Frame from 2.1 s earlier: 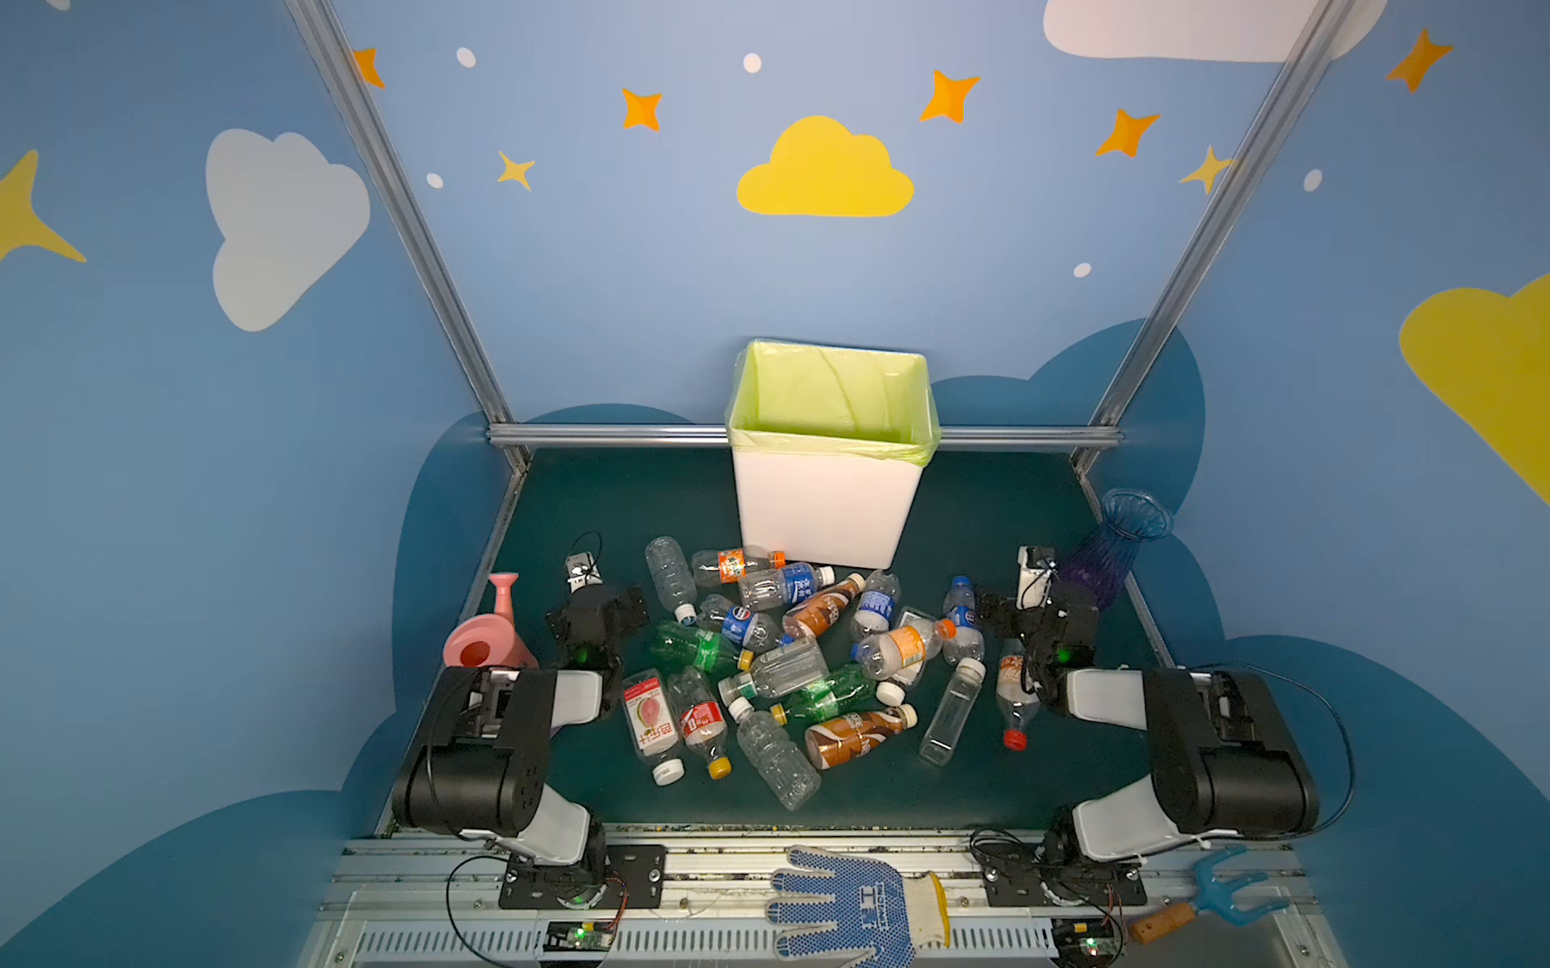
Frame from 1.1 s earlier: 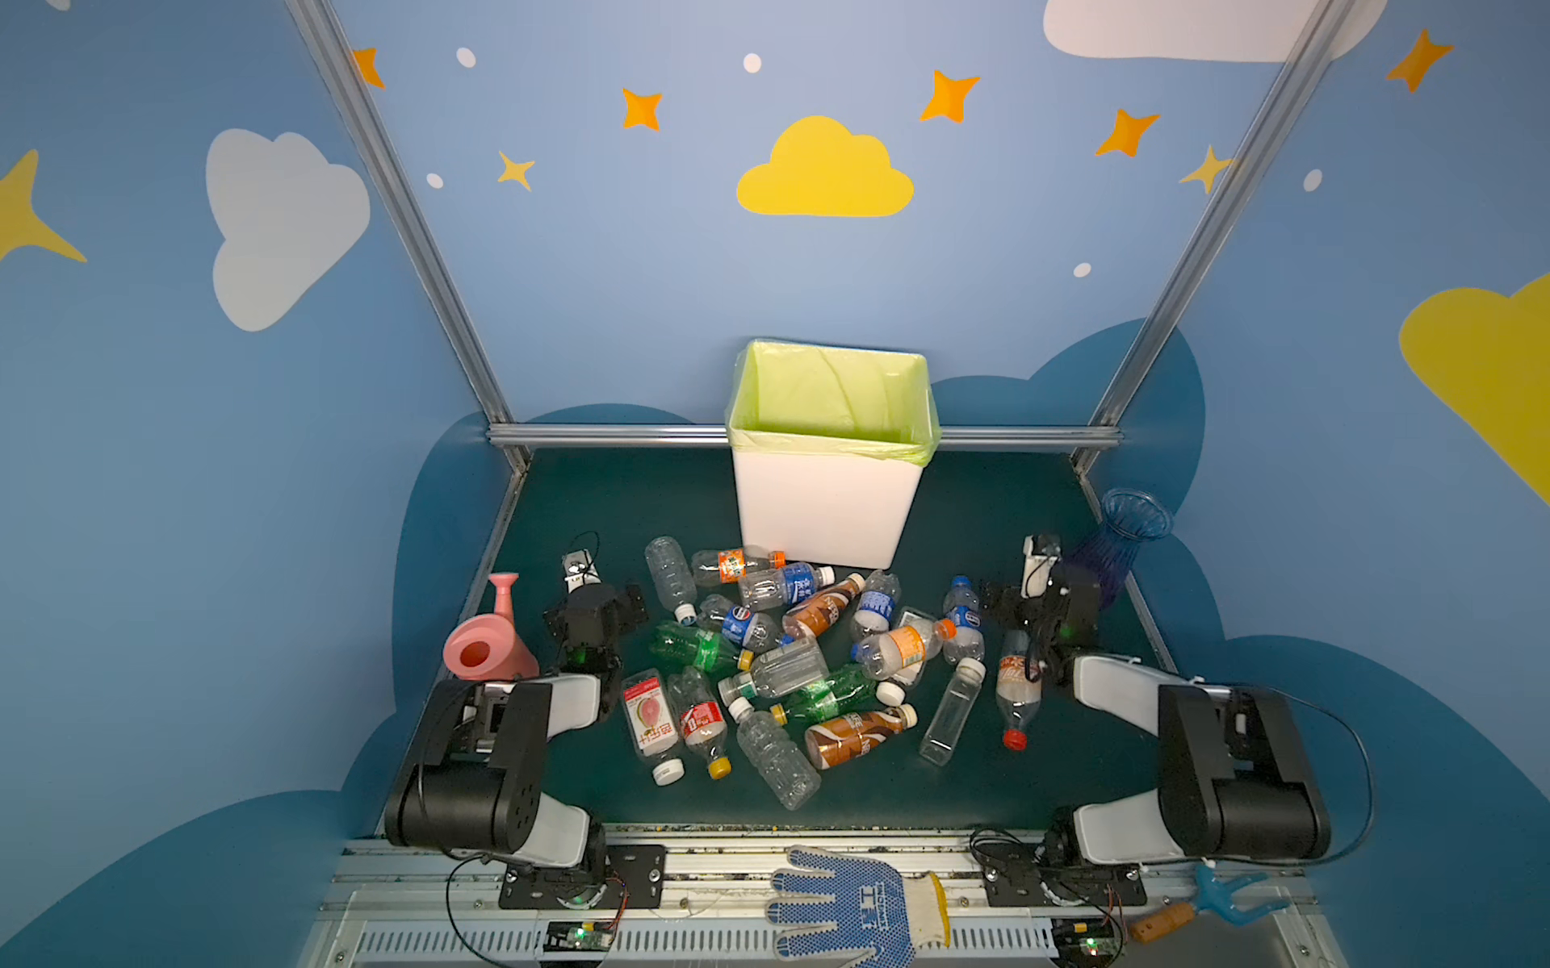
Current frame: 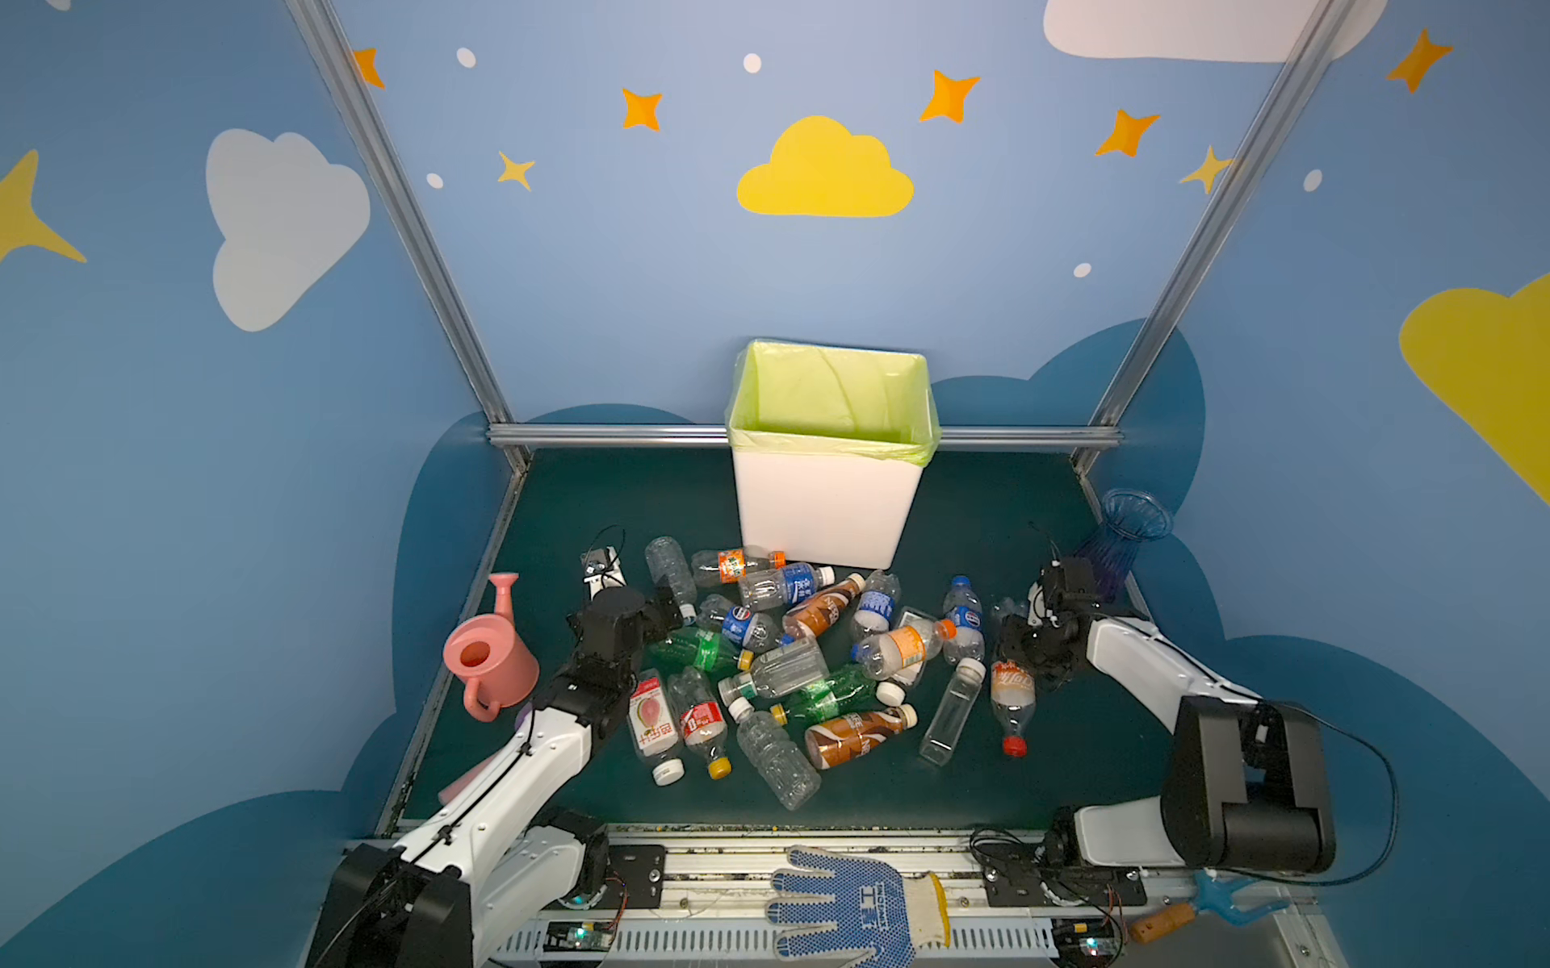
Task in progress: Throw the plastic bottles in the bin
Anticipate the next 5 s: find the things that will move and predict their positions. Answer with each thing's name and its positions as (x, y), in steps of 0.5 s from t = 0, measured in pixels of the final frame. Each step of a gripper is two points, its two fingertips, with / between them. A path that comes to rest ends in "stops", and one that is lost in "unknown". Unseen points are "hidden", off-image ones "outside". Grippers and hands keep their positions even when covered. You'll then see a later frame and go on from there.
clear bottle with red cap: (1012, 692) (1031, 518) (971, 321) (785, 423) hidden hidden hidden hidden hidden hidden hidden
clear round bottle with white cap: (671, 578) (671, 578) (671, 578) (671, 578) (671, 578) (671, 578) (652, 536) (581, 322) hidden hidden hidden
left gripper: (613, 595)/(669, 586) (610, 598)/(663, 589) (610, 596)/(659, 589) (622, 585)/(663, 582) (644, 559)/(681, 578) (655, 547)/(685, 576) (639, 509)/(662, 529) (567, 329)/(608, 307) (794, 351)/(821, 365) (734, 358)/(773, 344) (692, 477)/(722, 468)
right gripper: (998, 639)/(1036, 653) (1017, 497)/(1048, 518) (987, 289)/(1008, 351) (923, 372)/(943, 407) (963, 528)/(984, 531) (982, 631)/(1005, 616) (990, 657)/(1012, 638) (998, 641)/(1020, 620) (993, 641)/(1015, 617) (961, 678)/(988, 653) (949, 686)/(983, 690)

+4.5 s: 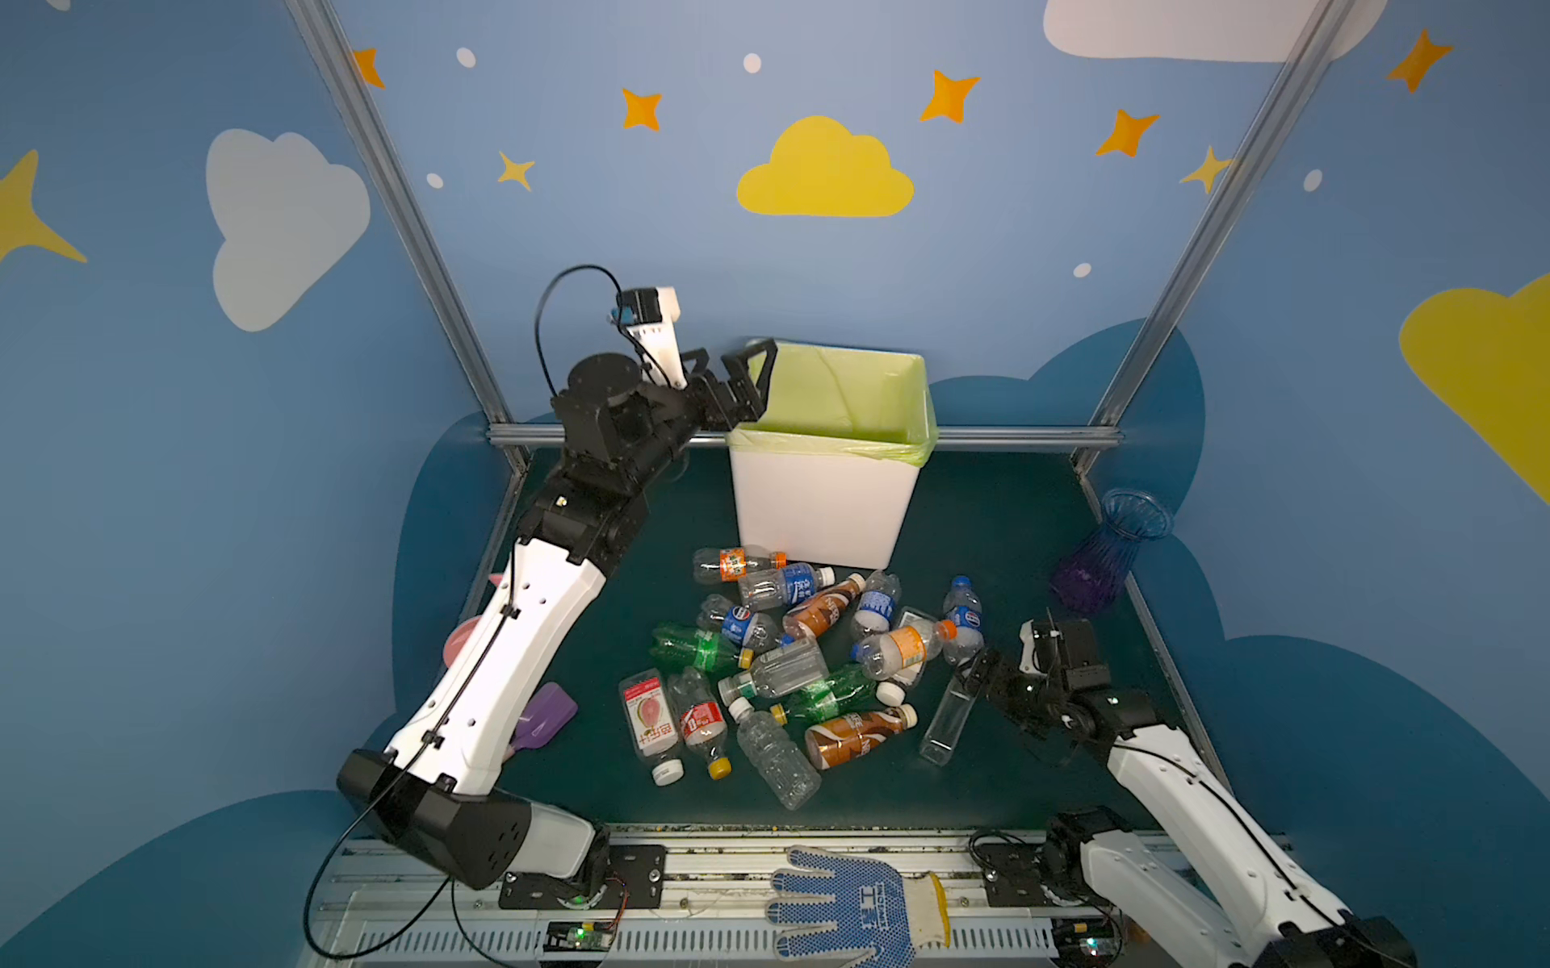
clear square bottle with white cap: (952, 711) (952, 711) (962, 716) (988, 680) (1141, 440) (848, 353) hidden hidden hidden hidden hidden
left gripper: (734, 358)/(773, 344) (692, 477)/(722, 468) (664, 537)/(691, 531) (649, 547)/(674, 551) (644, 549)/(669, 561) (647, 554)/(671, 569) (649, 559)/(673, 576) (651, 589)/(675, 608) (635, 668)/(671, 658) (630, 707)/(673, 692) (637, 714)/(678, 699)
right gripper: (961, 678)/(988, 653) (949, 686)/(983, 690) (952, 694)/(987, 709) (980, 664)/(1011, 678) (1131, 431)/(1141, 496) (845, 327)/(867, 368) (945, 334)/(961, 392) (966, 571)/(986, 538) (966, 641)/(988, 615) stops

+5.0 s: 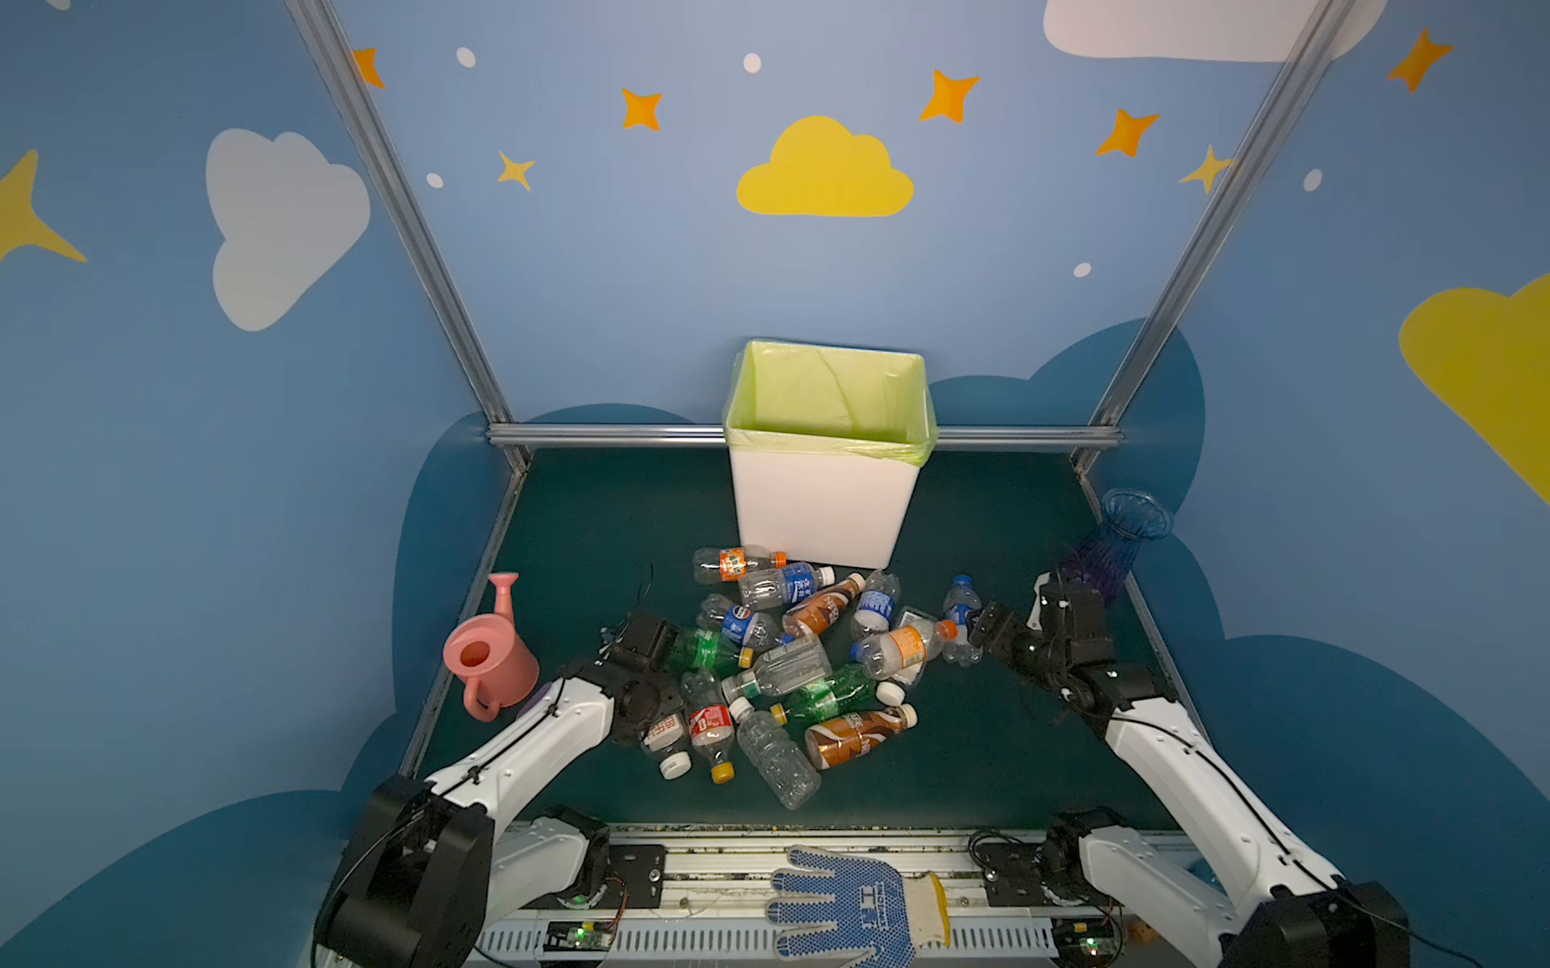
red-label bottle with white cap: (659, 721) (598, 537) (786, 404) hidden hidden hidden hidden hidden hidden hidden hidden
blue-label bottle with blue cap: (961, 622) (961, 622) (961, 622) (961, 622) (961, 622) (964, 622) (966, 622) (982, 553) (1160, 324) hidden hidden
left gripper: (637, 714)/(678, 699) (581, 535)/(618, 515) (767, 353)/(801, 358) (752, 403)/(785, 405) (688, 511)/(719, 503) (670, 535)/(697, 541) (651, 559)/(676, 578) (650, 563)/(672, 586) (649, 571)/(671, 598) (654, 578)/(676, 603) (655, 589)/(675, 617)
right gripper: (966, 632)/(991, 603) (981, 612)/(1003, 583) (993, 624)/(1017, 595) (984, 617)/(1008, 589) (969, 605)/(993, 578) (960, 606)/(988, 595) (952, 607)/(983, 612) (974, 543)/(1001, 548) (1131, 336)/(1162, 378) (850, 392)/(869, 421) (963, 451)/(981, 475)

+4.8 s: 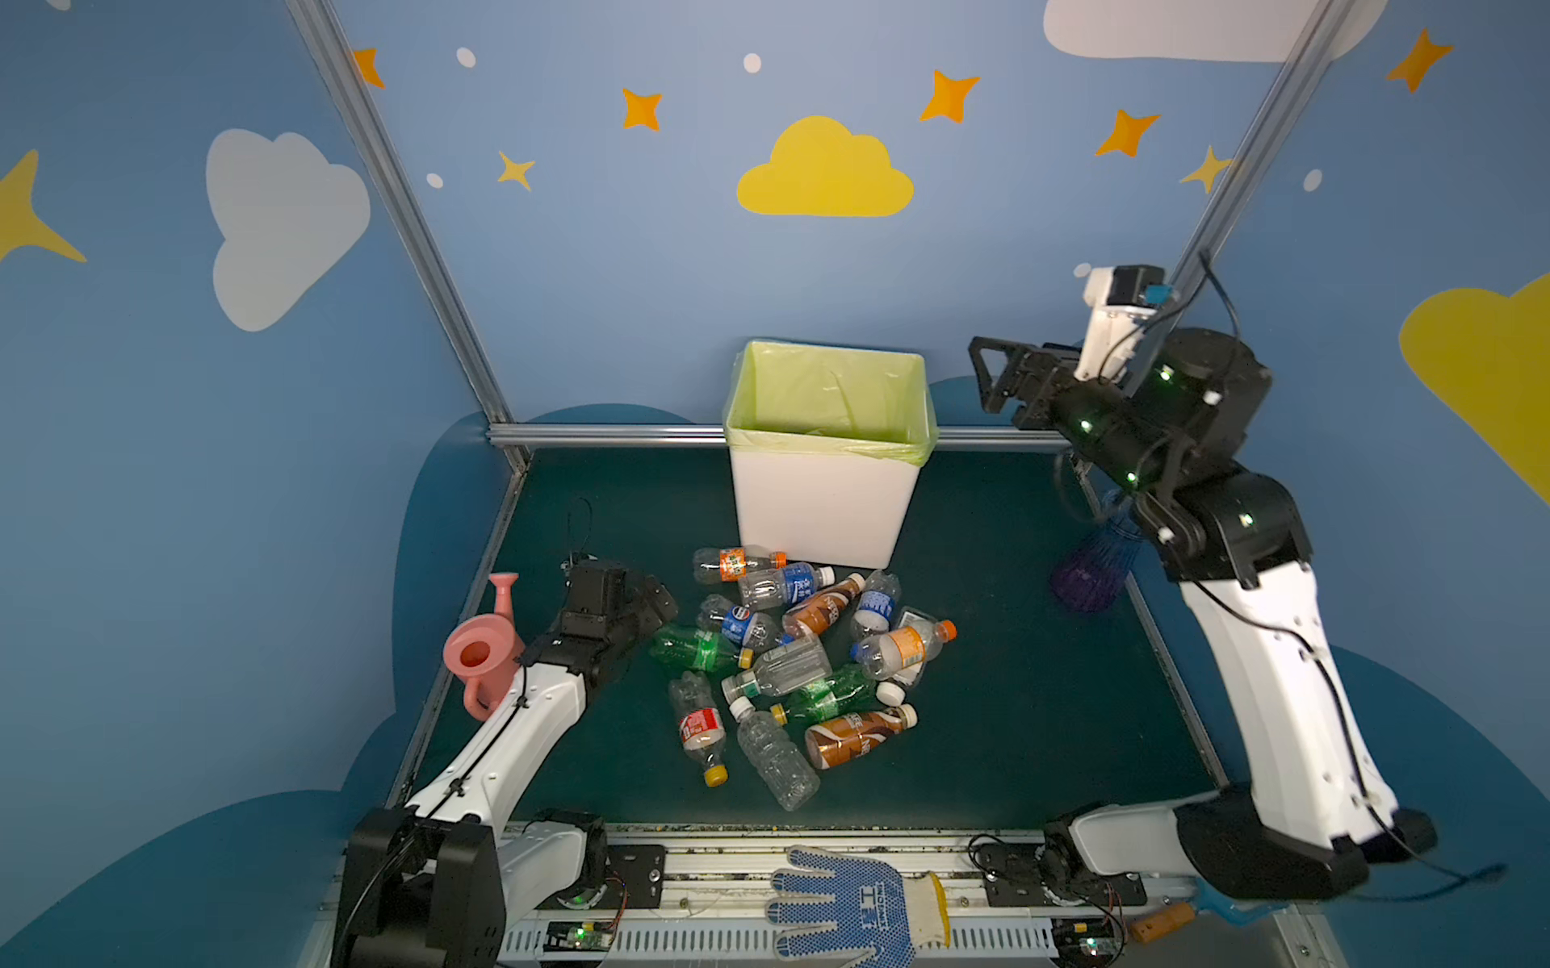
orange-label bottle with orange cap: (901, 646) (901, 646) (901, 646) (901, 646) (902, 648) (906, 649) (936, 573) (1070, 383) hidden hidden hidden
left gripper: (654, 583)/(676, 610) (656, 598)/(673, 627) (656, 598)/(673, 629) (656, 598)/(673, 629) (656, 598)/(673, 629) (656, 598)/(673, 629) (655, 600)/(671, 632) (649, 607)/(664, 639) (649, 609)/(664, 641) (652, 610)/(667, 641) (664, 620)/(671, 654)
right gripper: (974, 344)/(988, 407) (947, 612)/(971, 578) (911, 622)/(939, 651) (899, 624)/(928, 670) (897, 624)/(926, 669) (896, 624)/(925, 668) (923, 557)/(953, 597) (1043, 373)/(1068, 436) (918, 374)/(942, 415) (919, 433)/(936, 466) (977, 560)/(998, 559)

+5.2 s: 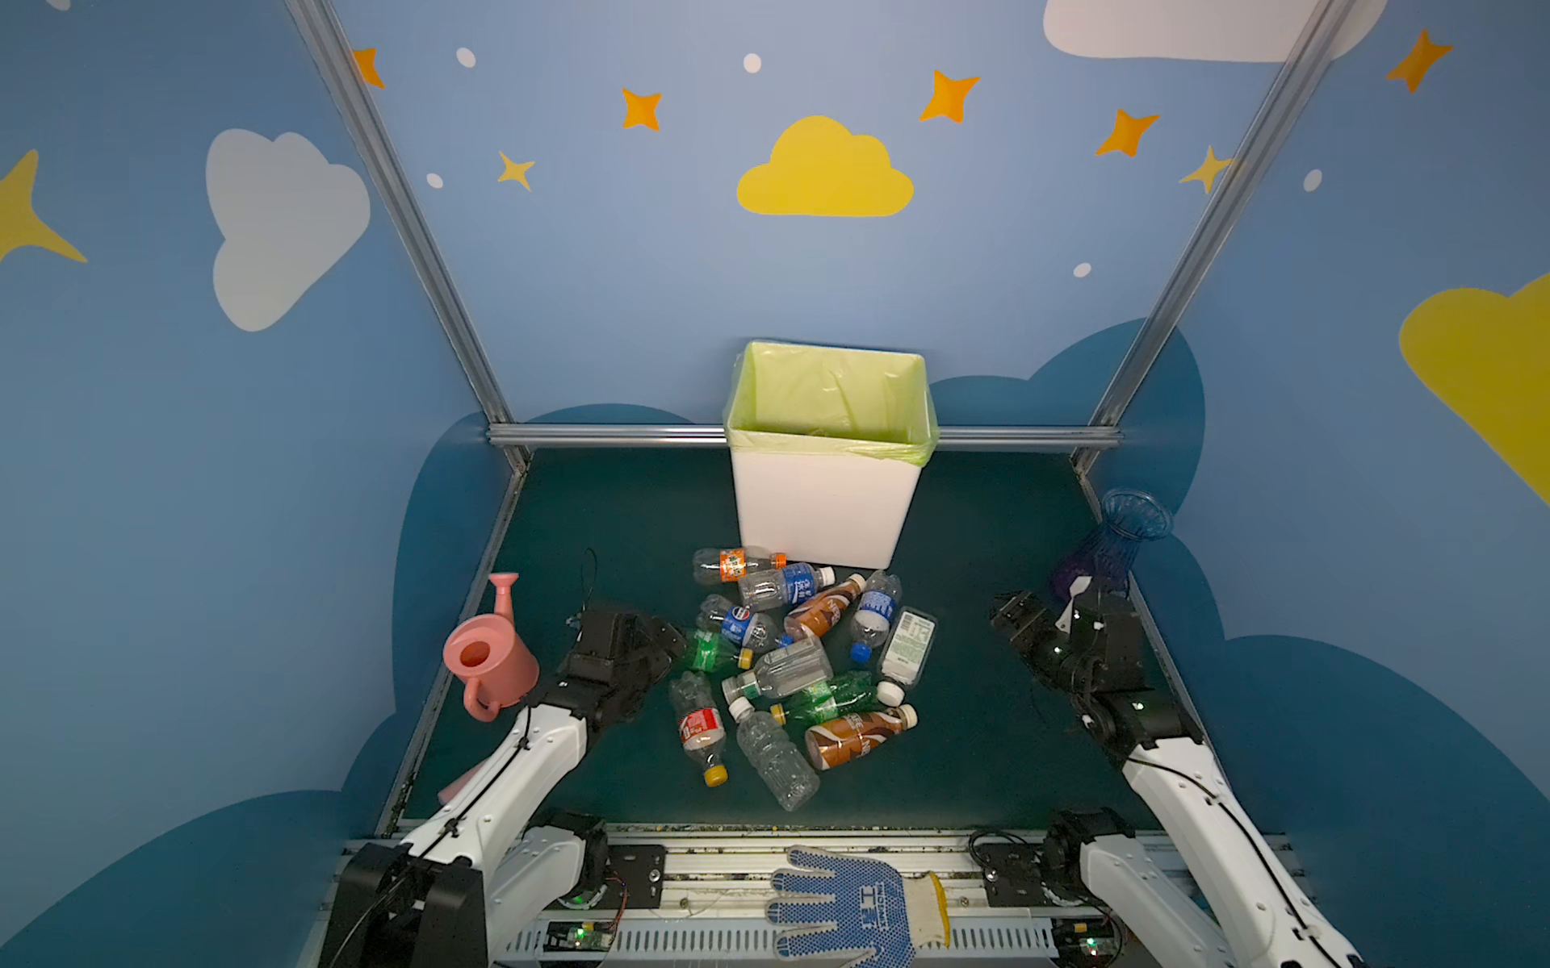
green bottle with yellow cap: (697, 649) (697, 649) (699, 649) (700, 649) (695, 642) (672, 603) (589, 354) hidden hidden hidden hidden
left gripper: (671, 627)/(673, 663) (682, 627)/(677, 665) (689, 627)/(680, 665) (690, 627)/(678, 663) (683, 620)/(671, 656) (663, 581)/(651, 617) (573, 327)/(581, 382) (740, 292)/(774, 308) (713, 393)/(743, 392) (635, 554)/(656, 583) (666, 658)/(685, 682)
right gripper: (993, 620)/(1020, 595) (987, 618)/(1016, 593) (987, 615)/(1016, 591) (995, 617)/(1024, 593) (1000, 622)/(1029, 597) (1005, 624)/(1034, 600) (1016, 624)/(1045, 600) (1017, 630)/(1046, 606) (1004, 632)/(1033, 607) (901, 617)/(923, 581) (908, 615)/(930, 578)

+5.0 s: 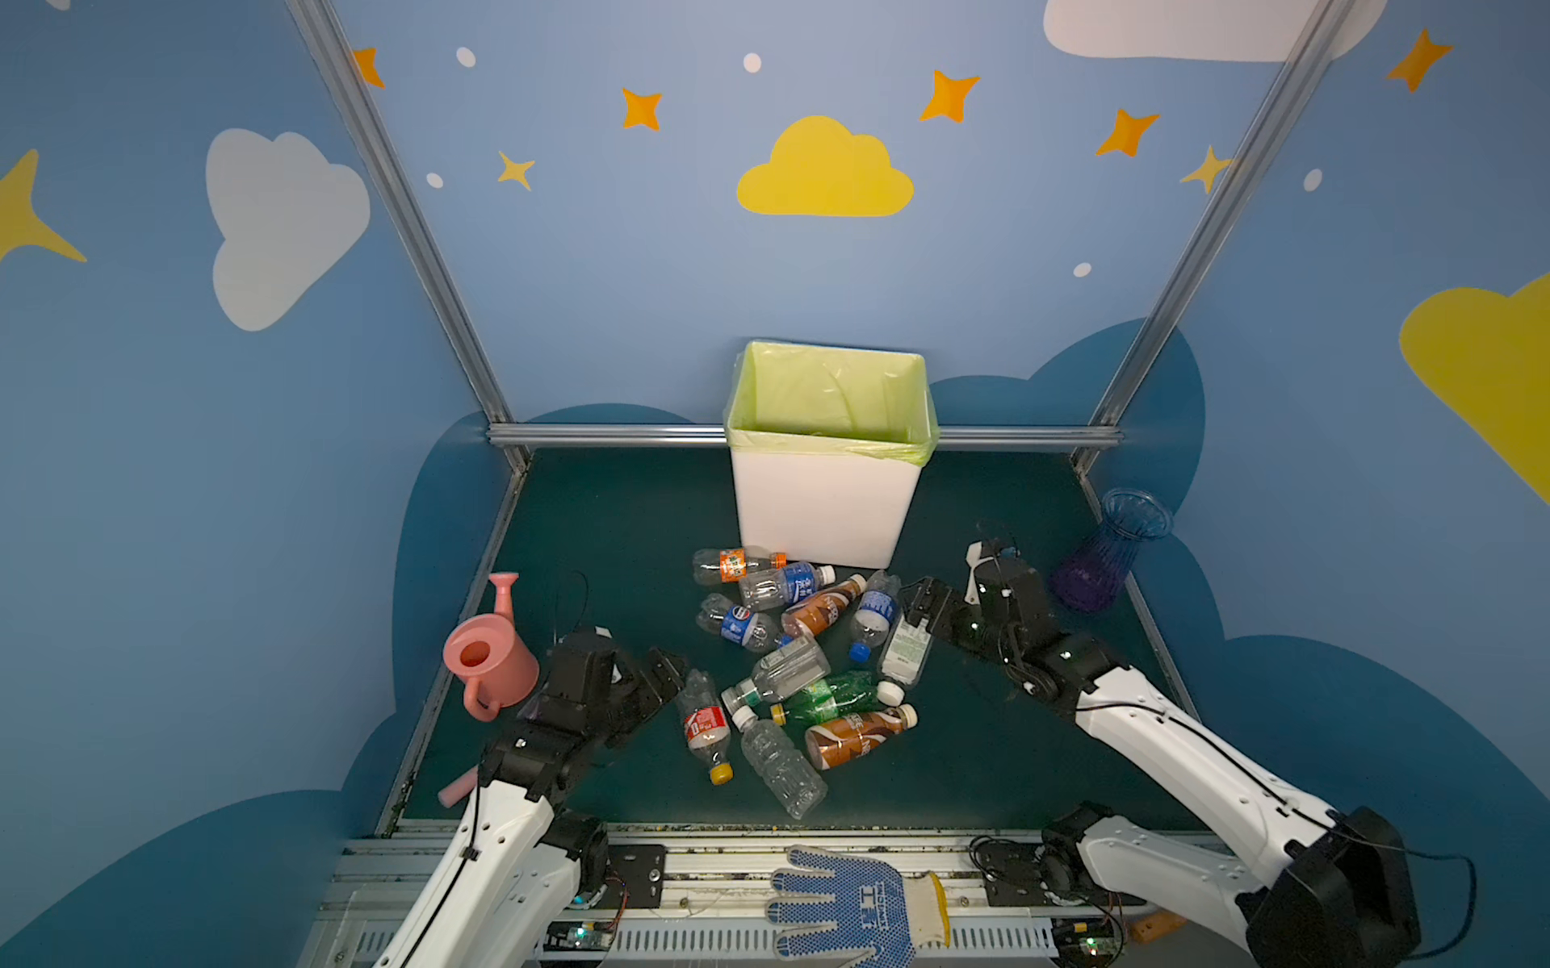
red-label bottle with yellow cap: (705, 724) (705, 724) (705, 723) (696, 694) (654, 571) hidden hidden hidden hidden hidden hidden
white-label bottle with white cap: (906, 653) (906, 653) (906, 653) (906, 653) (906, 653) (906, 653) (906, 653) (906, 653) (904, 653) (921, 656) (940, 658)
left gripper: (666, 658)/(685, 682) (693, 680)/(690, 724) (707, 686)/(687, 721) (700, 664)/(676, 693) (692, 492)/(681, 518) (777, 354)/(797, 373) (736, 368)/(767, 382) (669, 508)/(693, 538) (639, 573)/(661, 609) stops
right gripper: (908, 615)/(930, 578) (920, 615)/(942, 581) (932, 617)/(956, 586) (946, 620)/(970, 591) (967, 624)/(991, 595) (980, 630)/(1004, 601) (968, 634)/(995, 615) (924, 627)/(957, 636) (896, 626)/(933, 644) (904, 628)/(944, 644) (920, 629)/(961, 644)

